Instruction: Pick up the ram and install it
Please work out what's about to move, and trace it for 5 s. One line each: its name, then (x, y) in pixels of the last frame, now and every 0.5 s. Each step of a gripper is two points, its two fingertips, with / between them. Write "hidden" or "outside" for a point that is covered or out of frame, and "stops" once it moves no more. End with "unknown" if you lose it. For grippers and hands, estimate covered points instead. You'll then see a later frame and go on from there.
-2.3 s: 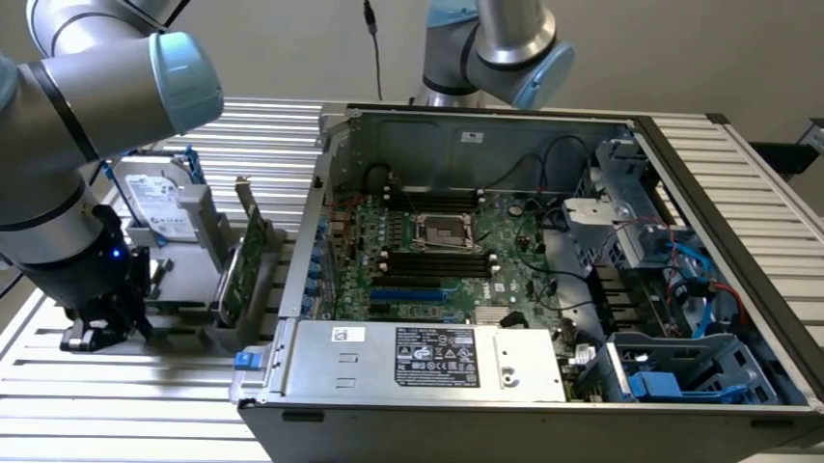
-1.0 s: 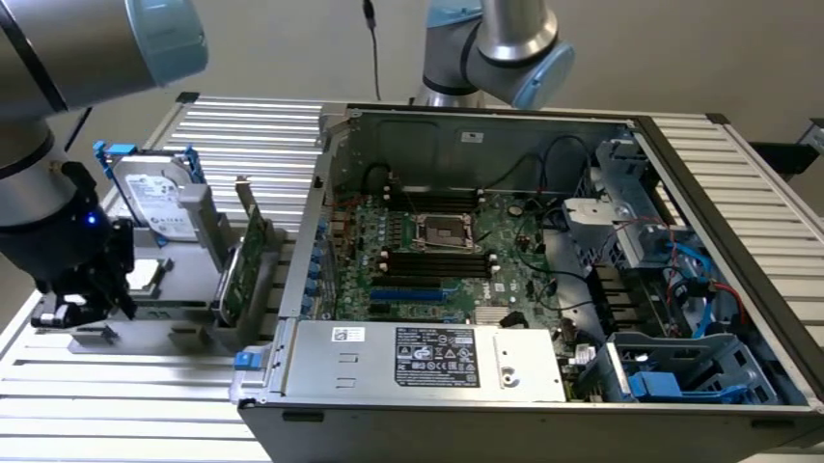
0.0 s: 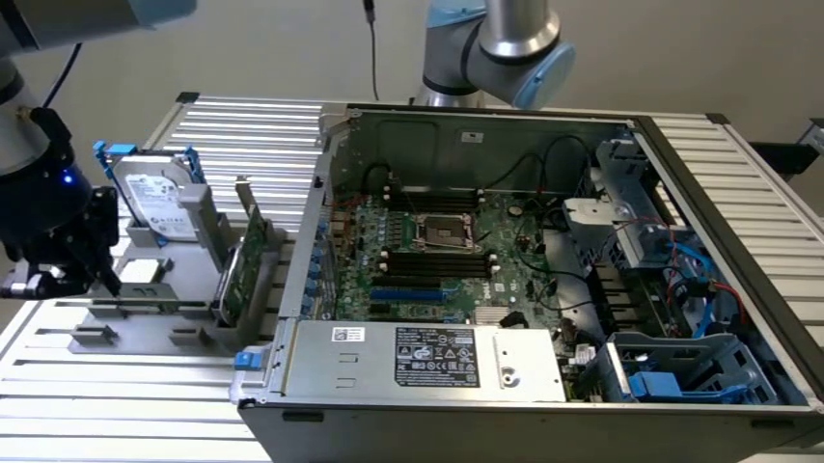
green RAM stick: (117, 300) (115, 288) (121, 269) (127, 250) (130, 231) (132, 213) (135, 194) (137, 176) (154, 167) (174, 160) (194, 153)
gripper: (109, 290)/(107, 293) (109, 279)/(107, 282) (117, 264)/(115, 267) (127, 248)/(125, 252) (135, 231)/(133, 234) (142, 212)/(140, 215) (148, 191)/(146, 194) (154, 172)/(152, 175) (162, 153)/(160, 156) (176, 149)/(175, 152) (205, 149)/(204, 152)

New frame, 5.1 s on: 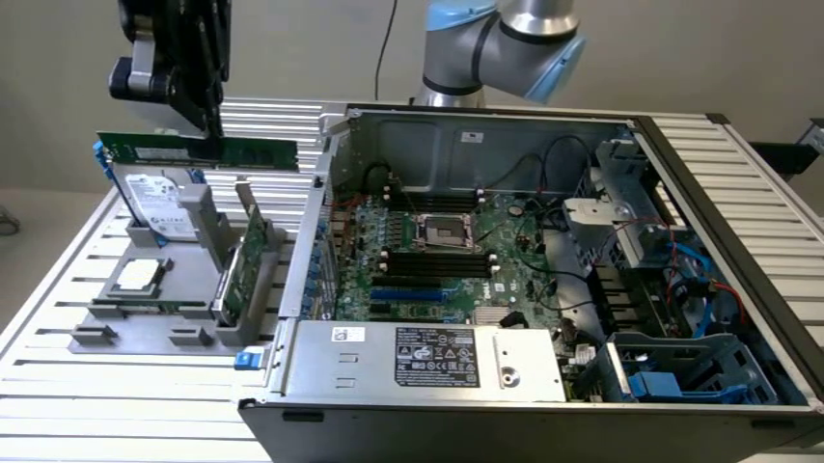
green RAM stick: (198, 152) (230, 152) (263, 152) (295, 156) (327, 163) (358, 167) (389, 168) (404, 165) (417, 163) (425, 163) (433, 162)
gripper: (212, 149)/(210, 152) (243, 150)/(242, 153) (274, 150)/(274, 153) (306, 153)/(305, 156) (337, 161)/(336, 164) (367, 165)/(367, 169) (394, 168)/(395, 171) (412, 164)/(412, 167) (423, 159)/(423, 162) (432, 158)/(433, 161) (439, 160)/(439, 163)

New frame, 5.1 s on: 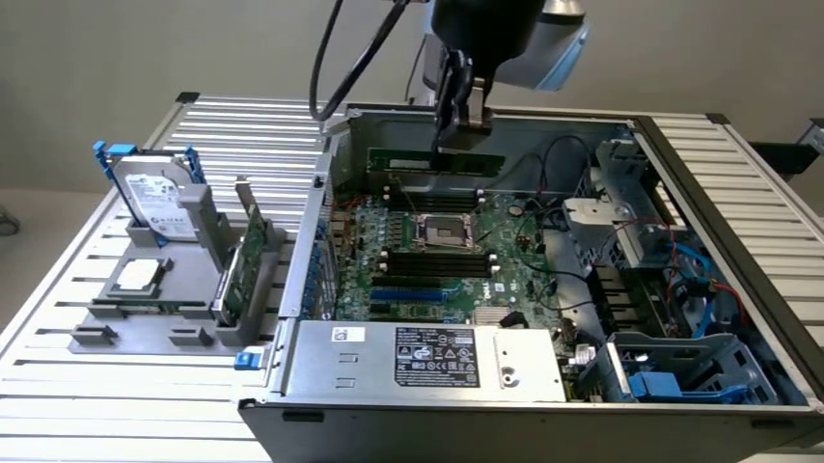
green RAM stick: (435, 162) (441, 167) (446, 172) (452, 177) stops
gripper: (440, 161)/(440, 163) (445, 165)/(446, 167) (450, 169)/(451, 172) (455, 174)/(455, 176) stops

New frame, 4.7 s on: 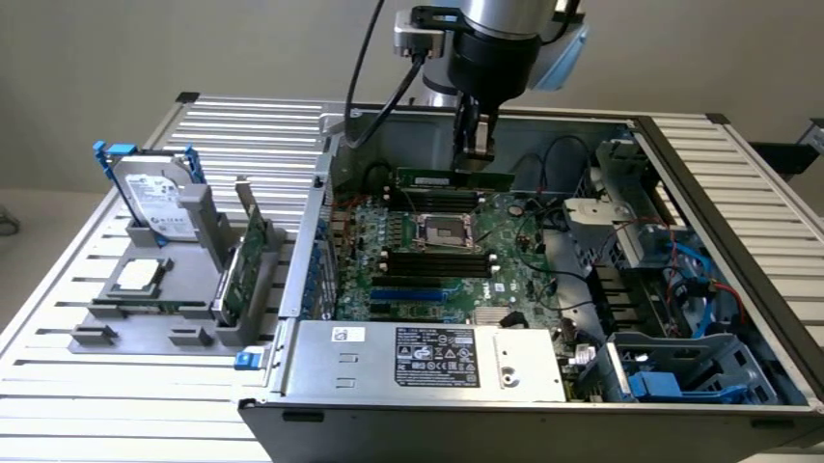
green RAM stick: (455, 180) (455, 180) (453, 182) (448, 186) (444, 190) (443, 195) (443, 201) (442, 208) (442, 214) (442, 220) (442, 226)
gripper: (457, 178)/(457, 181) (457, 178)/(457, 181) (457, 178)/(457, 181) (455, 180)/(455, 182) (446, 187)/(446, 189) (445, 192)/(445, 194) (445, 198)/(446, 201) (444, 206)/(445, 208) (444, 212)/(444, 215) (444, 218)/(444, 220) (444, 224)/(444, 226)

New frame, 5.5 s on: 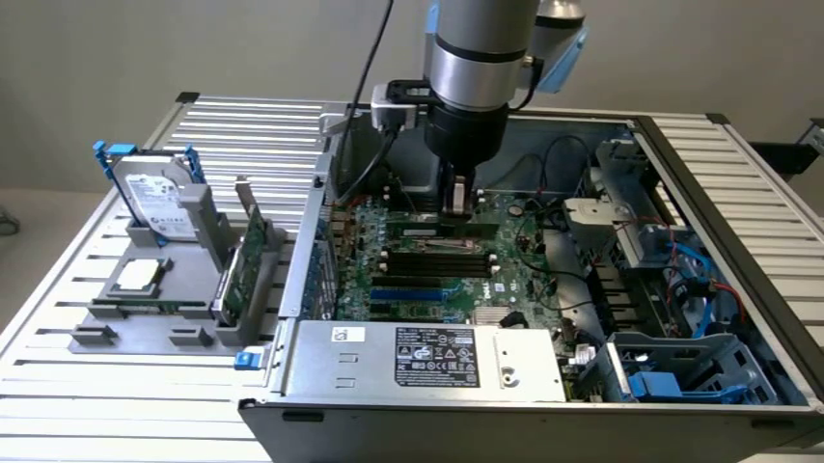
green RAM stick: (442, 231) (442, 236) (442, 241) (442, 245) (442, 250) (441, 254) stops
gripper: (444, 229)/(444, 231) (444, 234)/(444, 236) (445, 239)/(445, 241) (445, 244)/(445, 246) (444, 248)/(445, 251) (444, 253)/(444, 255) stops

